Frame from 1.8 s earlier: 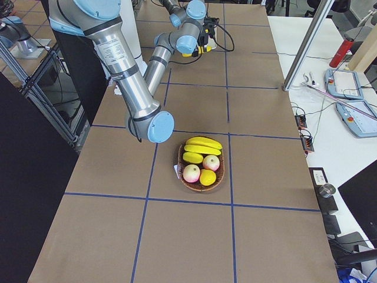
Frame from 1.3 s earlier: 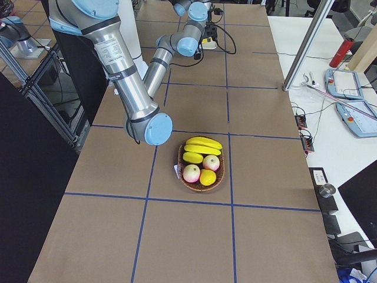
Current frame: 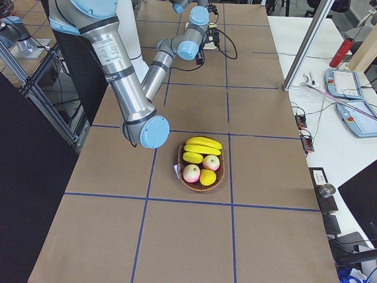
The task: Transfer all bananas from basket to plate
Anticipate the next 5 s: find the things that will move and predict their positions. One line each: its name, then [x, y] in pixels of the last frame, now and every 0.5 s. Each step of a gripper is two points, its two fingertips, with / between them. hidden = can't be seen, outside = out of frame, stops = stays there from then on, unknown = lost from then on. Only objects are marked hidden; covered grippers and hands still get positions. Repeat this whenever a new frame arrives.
robot's left gripper: [204, 31]/[205, 34] [206, 31]/[207, 34] [206, 31]/[208, 33] [206, 29]/[209, 34] [206, 26]/[210, 33] stops
robot's right gripper: [194, 49]/[198, 63] [194, 48]/[198, 63] [195, 48]/[198, 63] [194, 47]/[198, 62] [196, 49]/[199, 64] [201, 66]/[202, 81] [200, 95]/[198, 110] [197, 110]/[195, 122] [195, 118]/[194, 127] [196, 128]/[196, 135] [196, 133]/[196, 140]

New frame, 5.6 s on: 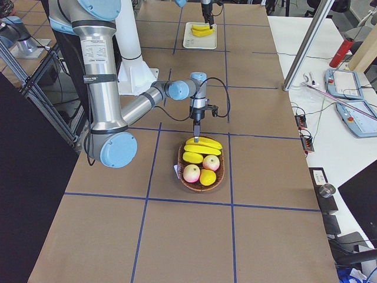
yellow banana: [204, 142] [204, 142] [204, 142] [206, 138] [208, 133] [210, 122] [209, 91] [207, 72] [204, 64] [200, 56] [198, 52]
robot's left gripper: [206, 24]/[211, 29] [206, 24]/[211, 29] [206, 24]/[211, 29] [206, 24]/[211, 29] [206, 24]/[211, 29] [206, 24]/[211, 29] [207, 25]/[211, 30] [208, 29]/[212, 33] [206, 35]/[211, 34] [201, 44]/[208, 40] [198, 51]/[204, 46]
robot's right gripper: [196, 135]/[196, 142] [197, 137]/[197, 144] [197, 138]/[197, 144] [197, 141]/[197, 145] [199, 140]/[199, 143] [204, 120]/[203, 124] [206, 86]/[205, 91] [197, 65]/[197, 70] [192, 54]/[193, 60] [192, 51]/[193, 57] [192, 50]/[193, 56]

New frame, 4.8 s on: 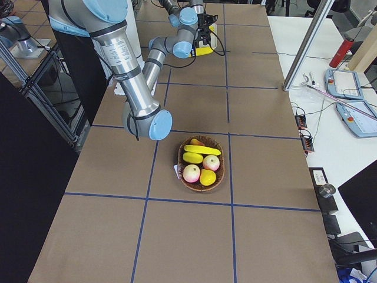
yellow banana: [199, 52] [197, 52] [197, 51] [197, 51] [197, 51] [198, 46] [200, 40] [201, 36] stops
robot's left gripper: [198, 50]/[205, 45] [198, 51]/[205, 46] [200, 54]/[207, 50] [203, 55]/[206, 53] [203, 55]/[206, 54] [204, 55]/[206, 53] [208, 44]/[210, 43] [205, 35]/[207, 36] [205, 36]/[207, 37] [207, 35]/[209, 37] [206, 34]/[211, 36]
robot's right gripper: [192, 51]/[193, 57] [191, 50]/[192, 56] [189, 50]/[191, 56] [189, 50]/[190, 56] [189, 46]/[190, 57] [188, 44]/[190, 58] [190, 47]/[192, 61] [192, 49]/[193, 63] [192, 50]/[193, 64] [191, 50]/[193, 64] [191, 57]/[192, 71]

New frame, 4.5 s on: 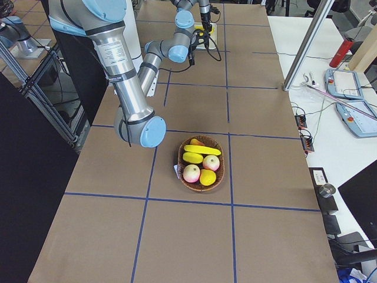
yellow banana: [203, 150] [203, 150] [203, 150] [203, 150] [203, 150] [203, 150] [204, 144] [205, 138] [207, 132] [208, 104] [206, 87]
robot's left gripper: [207, 35]/[209, 37] [206, 33]/[211, 36] [206, 32]/[211, 35] [207, 31]/[212, 33] [207, 33]/[212, 35] [207, 33]/[212, 35] [207, 33]/[212, 35] [207, 33]/[212, 35] [207, 32]/[212, 35] [207, 35]/[213, 37] [206, 43]/[212, 43]
robot's right gripper: [191, 50]/[193, 64] [191, 58]/[192, 72] [196, 78]/[195, 92] [203, 107]/[199, 119] [202, 128]/[196, 140] [201, 141]/[194, 153] [199, 145]/[194, 155] [197, 147]/[194, 154] [199, 133]/[197, 139] [204, 105]/[204, 111] [198, 74]/[199, 81]

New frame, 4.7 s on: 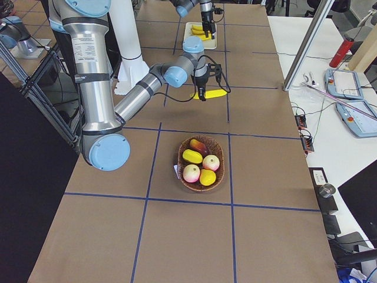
yellow banana: [209, 94] [205, 83] [201, 72] [197, 61] [197, 59] [197, 59] [197, 59] [196, 59] [196, 58] [196, 59] [198, 55]
robot's left gripper: [207, 38]/[213, 39] [204, 45]/[211, 44] [200, 47]/[208, 45] [197, 49]/[206, 46] [196, 52]/[206, 49] [199, 56]/[209, 52] [199, 59]/[209, 56] [201, 61]/[205, 59] [201, 60]/[205, 59] [201, 60]/[205, 59] [206, 52]/[210, 52]
robot's right gripper: [204, 95]/[204, 101] [196, 68]/[197, 75] [193, 62]/[195, 67] [193, 61]/[195, 67] [193, 60]/[195, 66] [193, 60]/[195, 65] [193, 59]/[195, 65] [193, 59]/[195, 65] [191, 54]/[195, 66] [189, 50]/[193, 63] [193, 58]/[196, 71]

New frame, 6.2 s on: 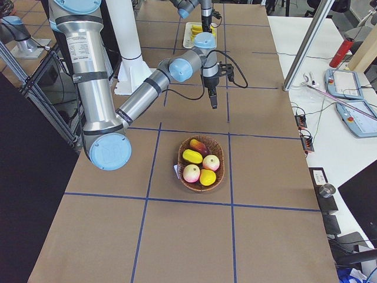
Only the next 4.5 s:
robot's left gripper: [206, 40]/[208, 41] [206, 39]/[209, 41] [206, 35]/[211, 39] [211, 20]/[214, 24] [213, 2]/[214, 7] outside/[208, 4] outside/[208, 2] outside stops
robot's right gripper: [212, 95]/[215, 108] [213, 97]/[215, 110] [217, 103]/[220, 116] [220, 132]/[225, 149] [208, 166]/[213, 187] [206, 176]/[210, 197] [204, 180]/[207, 202] [204, 181]/[205, 203] [203, 182]/[204, 204] [201, 184]/[202, 207]

